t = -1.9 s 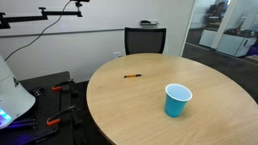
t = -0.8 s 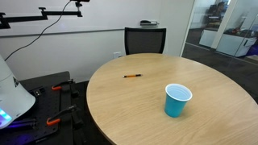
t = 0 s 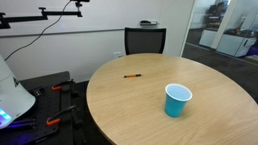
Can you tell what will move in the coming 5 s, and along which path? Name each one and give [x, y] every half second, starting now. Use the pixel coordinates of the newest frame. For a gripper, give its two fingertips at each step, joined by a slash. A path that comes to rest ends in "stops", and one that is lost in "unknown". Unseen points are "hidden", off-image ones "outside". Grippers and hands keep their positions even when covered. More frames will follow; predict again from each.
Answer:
gripper: outside outside outside outside outside [165, 12]/[146, 15] [178, 38]/[156, 37] [187, 61]/[163, 56] [178, 73]/[157, 65] [172, 79]/[154, 71] [177, 82]/[159, 73]

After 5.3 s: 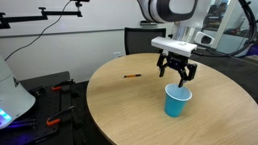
blue plastic cup: [177, 100] [177, 100] [177, 100] [176, 98] [179, 90] [176, 67] [165, 53] [157, 48] [153, 47] [148, 47] [144, 52]
gripper: [180, 86]/[162, 77] [176, 93]/[160, 83] [169, 93]/[163, 89] [167, 92]/[167, 91] [171, 83]/[170, 82] [170, 61]/[169, 61] [158, 48]/[157, 48] [147, 43]/[146, 43] [143, 43]/[142, 43] [143, 44]/[143, 44] [139, 50]/[139, 50]

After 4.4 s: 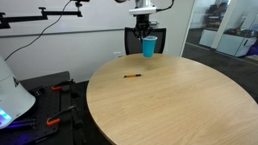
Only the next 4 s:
blue plastic cup: [149, 46] [145, 51] [142, 55] [141, 57] stops
gripper: [143, 44]/[142, 44] [141, 48]/[140, 48] [136, 52]/[136, 53] [137, 54]/[135, 54] [139, 53]/[131, 53] [140, 48]/[128, 50] [140, 42]/[128, 44] [138, 34]/[125, 36] [135, 32]/[122, 34]

